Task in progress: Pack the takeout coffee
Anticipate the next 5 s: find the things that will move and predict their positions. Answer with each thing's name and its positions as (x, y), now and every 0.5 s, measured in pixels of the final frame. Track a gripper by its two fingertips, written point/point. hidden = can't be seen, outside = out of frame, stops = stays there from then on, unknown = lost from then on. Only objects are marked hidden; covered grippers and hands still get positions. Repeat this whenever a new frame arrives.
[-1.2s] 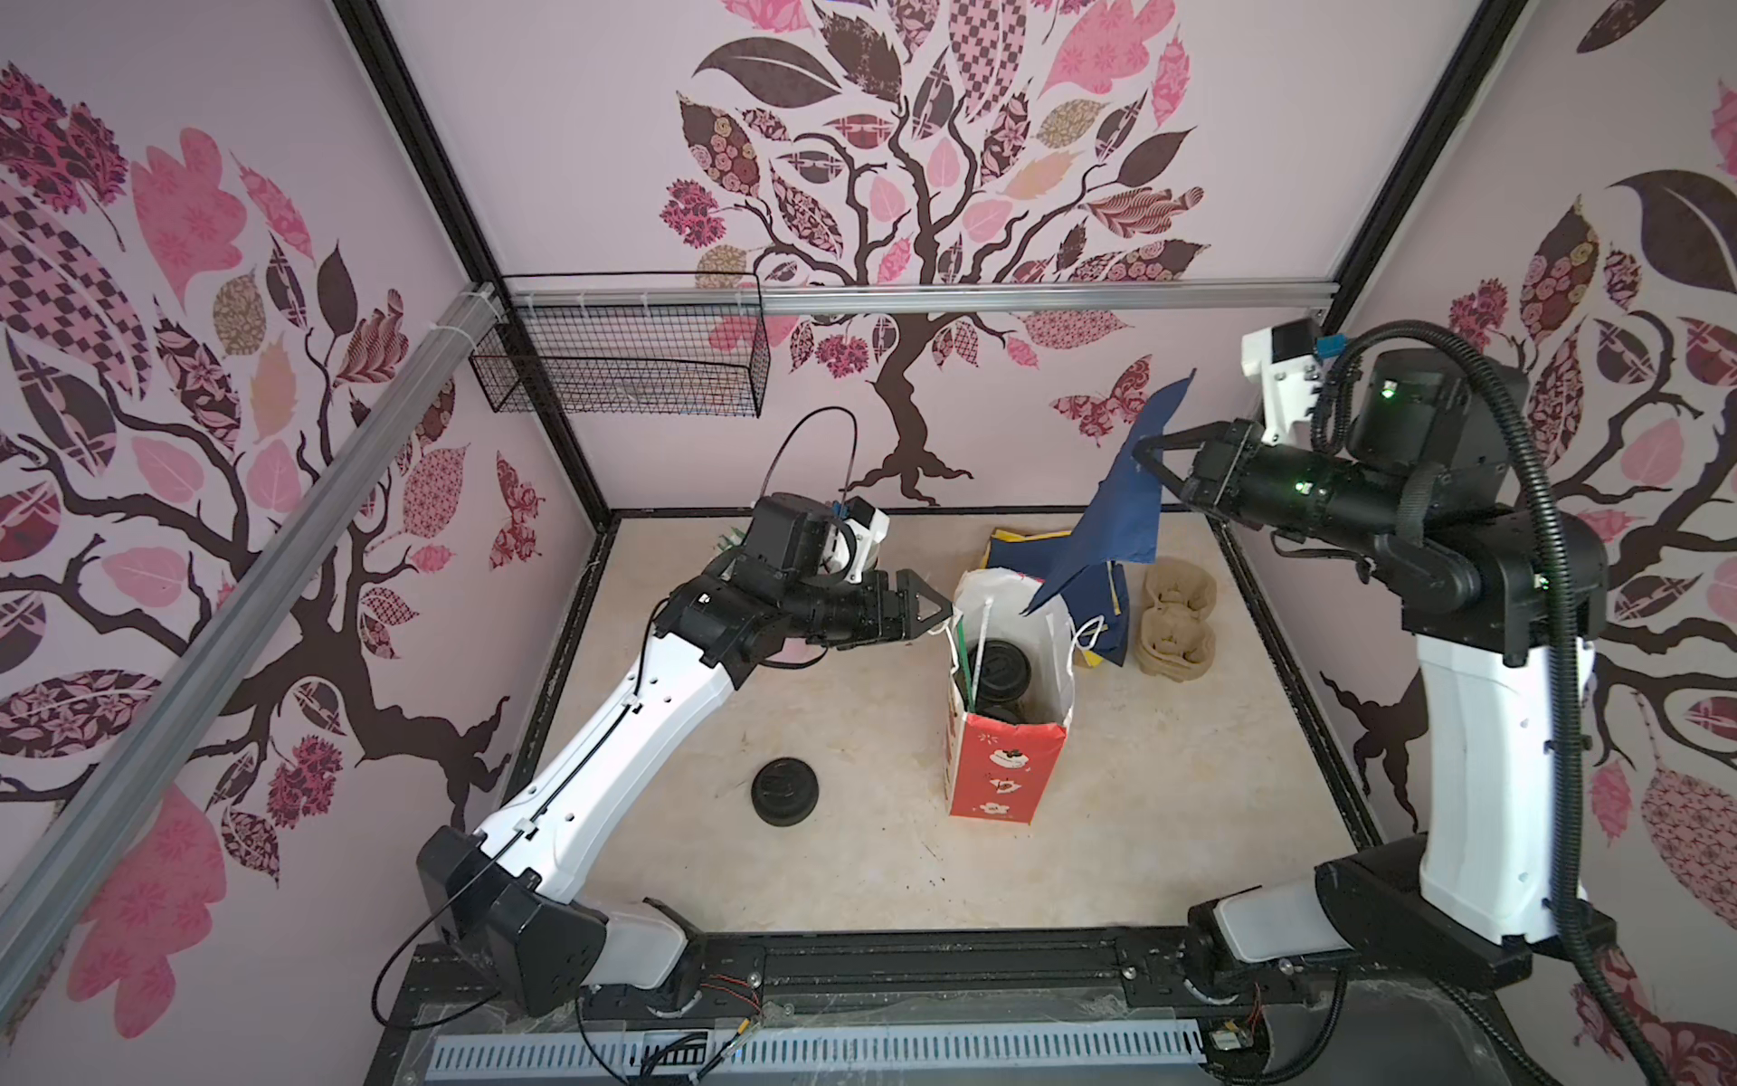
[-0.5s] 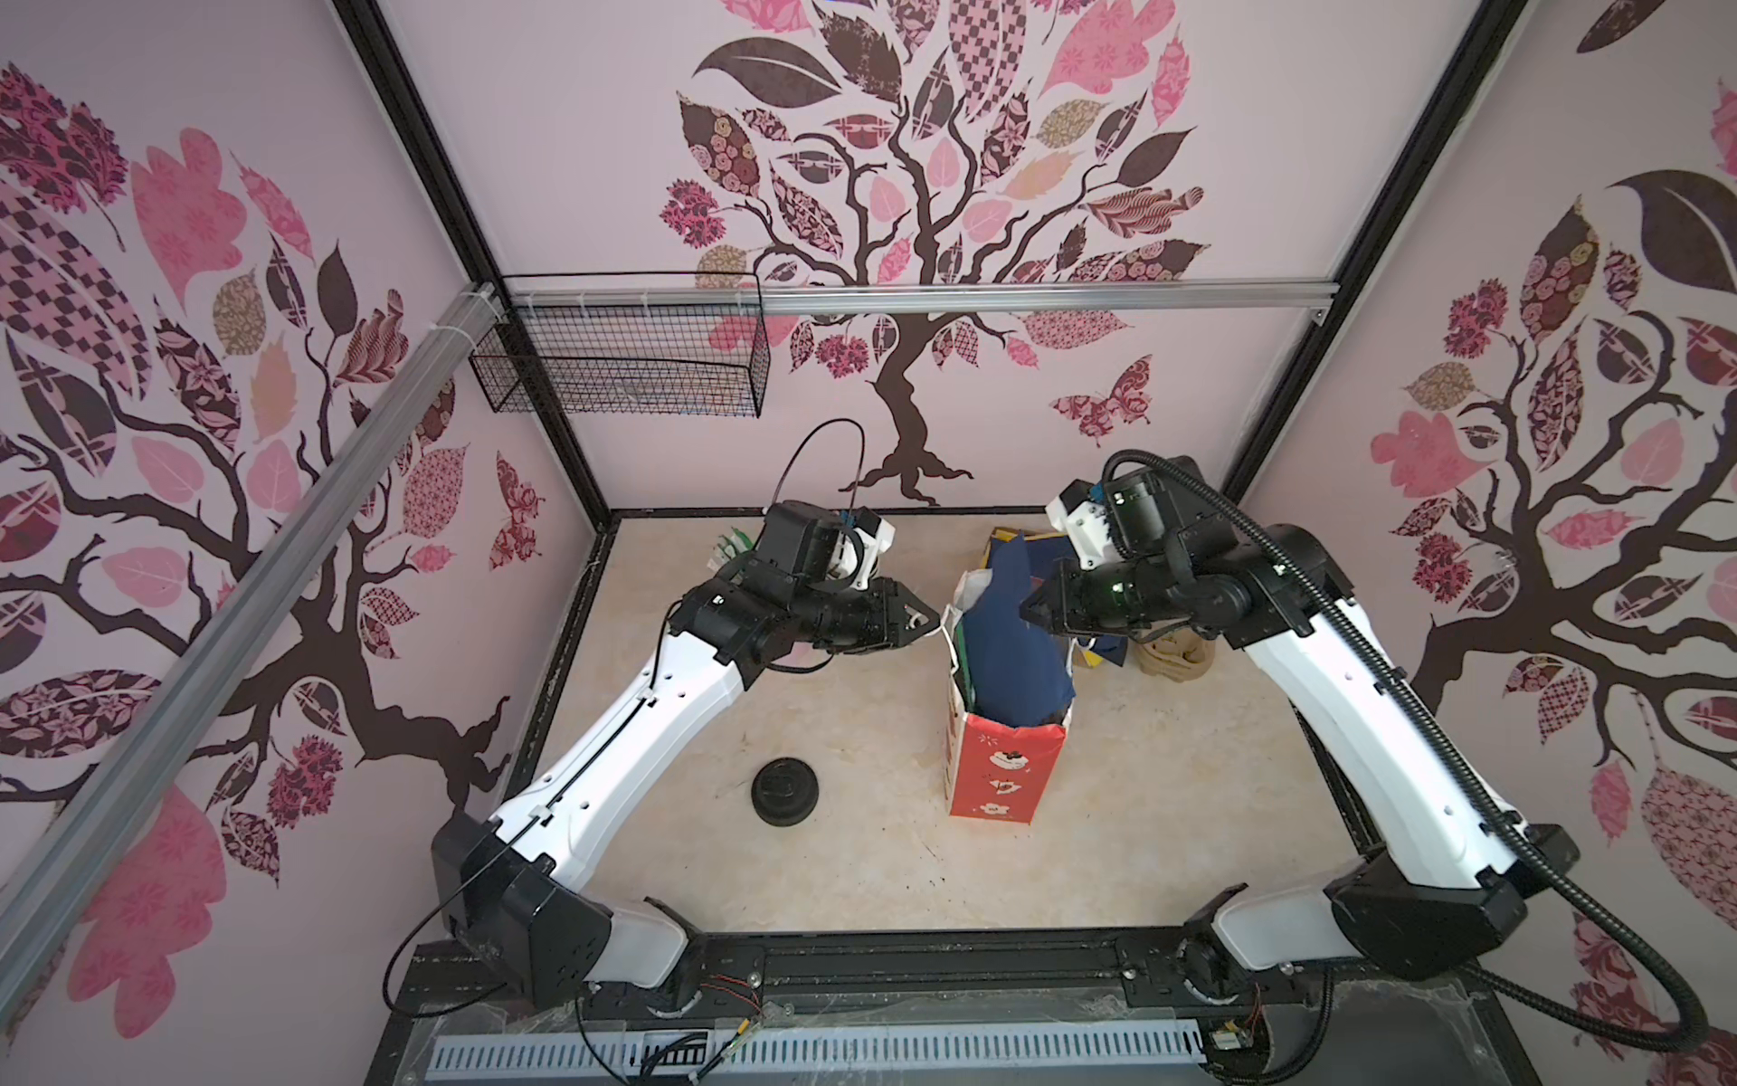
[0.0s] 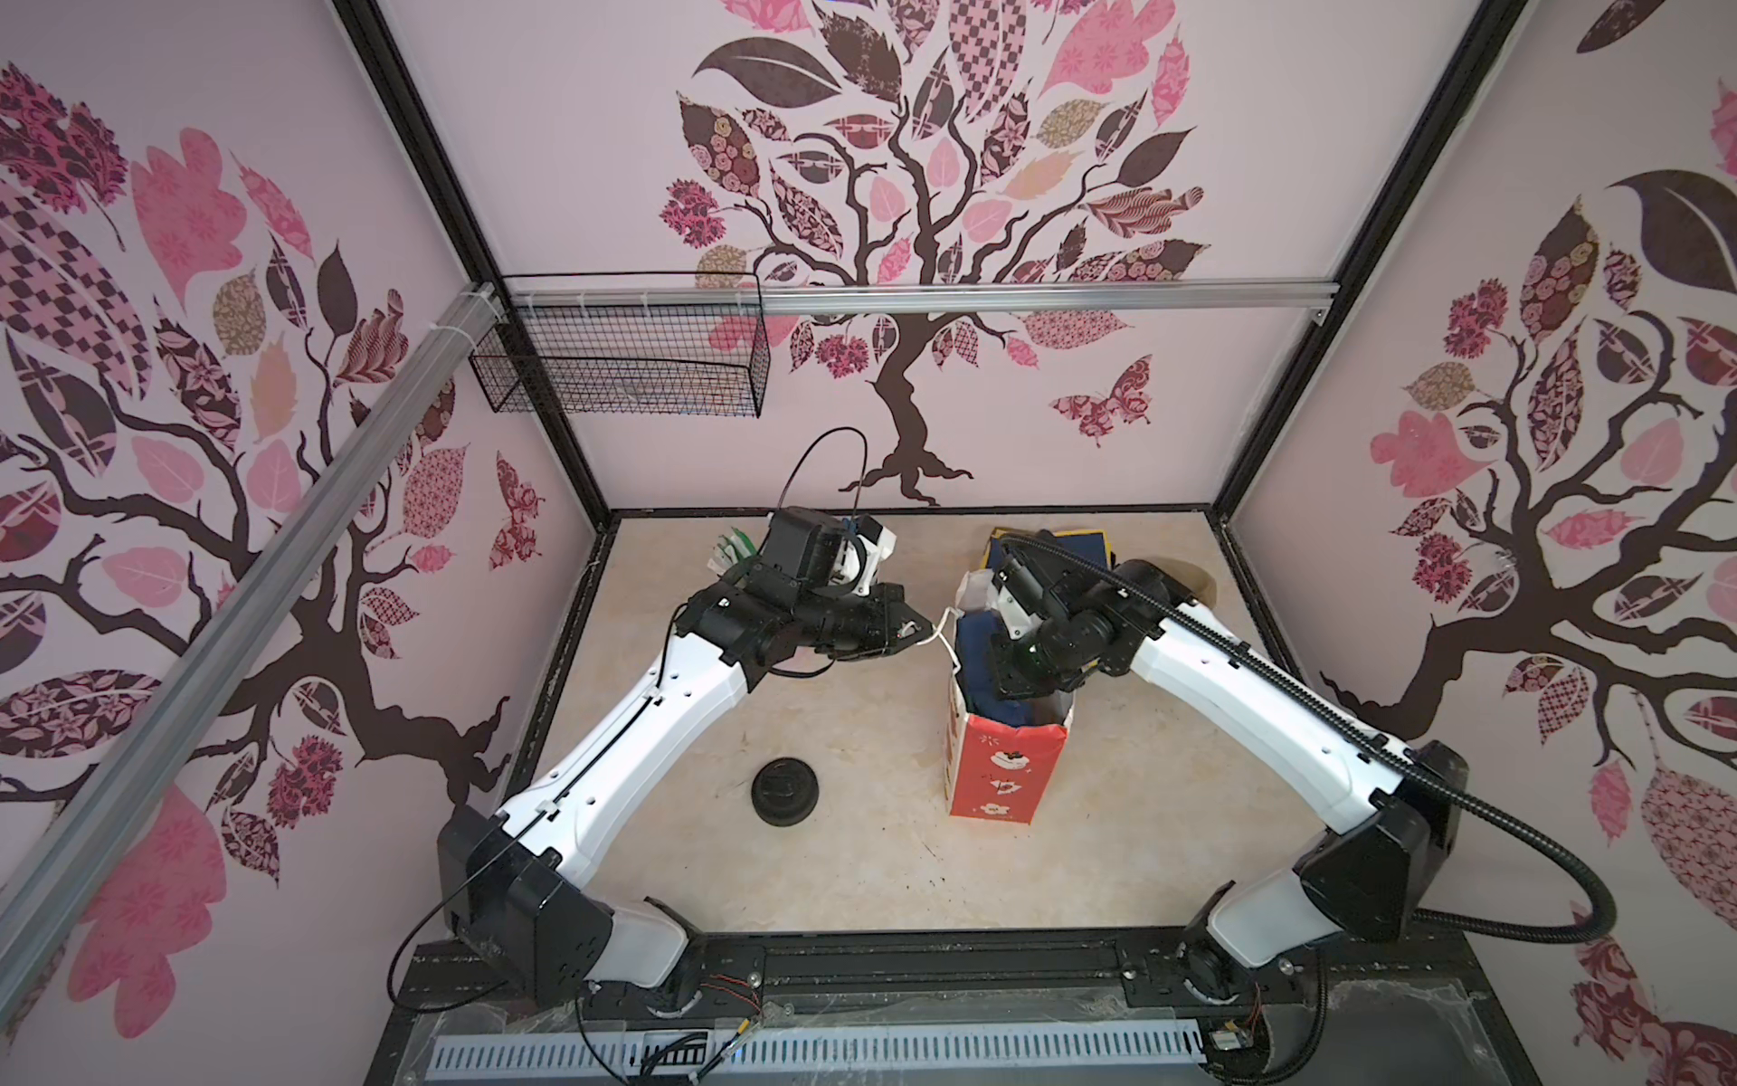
navy blue napkin: (1059, 581) (1059, 581) (1059, 581) (1059, 581) (1059, 581) (1059, 581) (1059, 580) (1069, 570) (1129, 515) (1133, 505) (1066, 568)
right gripper: (996, 681)/(1004, 687) (974, 624)/(988, 646) (1126, 529)/(1134, 546) (1109, 572)/(1119, 588) (1100, 589)/(1111, 605) (1097, 591)/(1107, 604) (1095, 593)/(1103, 601) (1108, 569)/(1115, 577) (1149, 493)/(1155, 502) (1137, 461)/(1143, 472) (1071, 535)/(1077, 545)

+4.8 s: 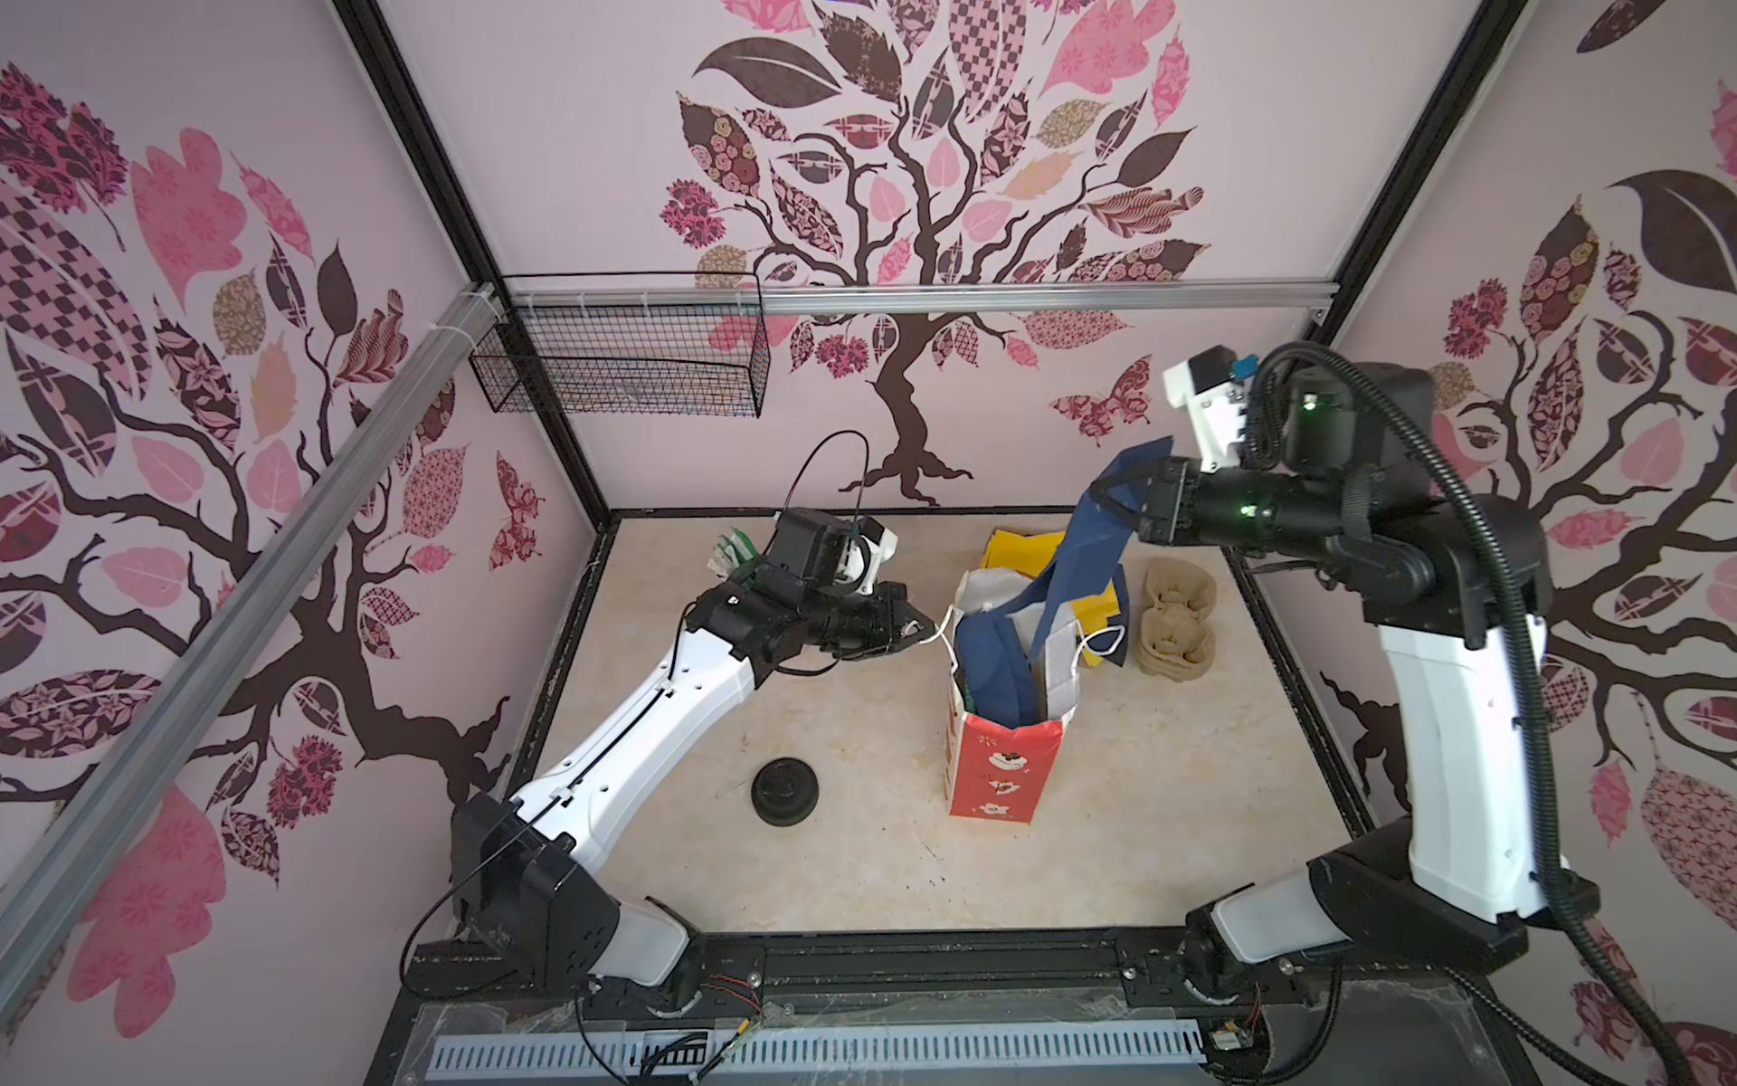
navy blue napkin: (1088, 540) (1040, 601) (1005, 650) (1006, 657) (1015, 638) (1015, 638) (1017, 645) (1020, 679) (1012, 665) stops
left gripper: (936, 624)/(934, 633) (936, 624)/(934, 633) (936, 624)/(934, 632) (936, 622)/(934, 630) (935, 613)/(933, 622) (930, 598)/(928, 609) (920, 591)/(917, 602) (909, 583)/(906, 593) (867, 568)/(865, 579) (738, 654)/(729, 665) (704, 670)/(713, 702)
right gripper: (1096, 489)/(1102, 500) (1043, 588)/(1048, 597) (1003, 668)/(1010, 675) (995, 677)/(1003, 689) (1035, 610)/(1042, 630) (1068, 566)/(1074, 579) (1020, 599)/(1028, 611) (994, 659)/(1004, 667) (1040, 590)/(1047, 601) (1140, 677)/(1150, 687) (1116, 679)/(1129, 701)

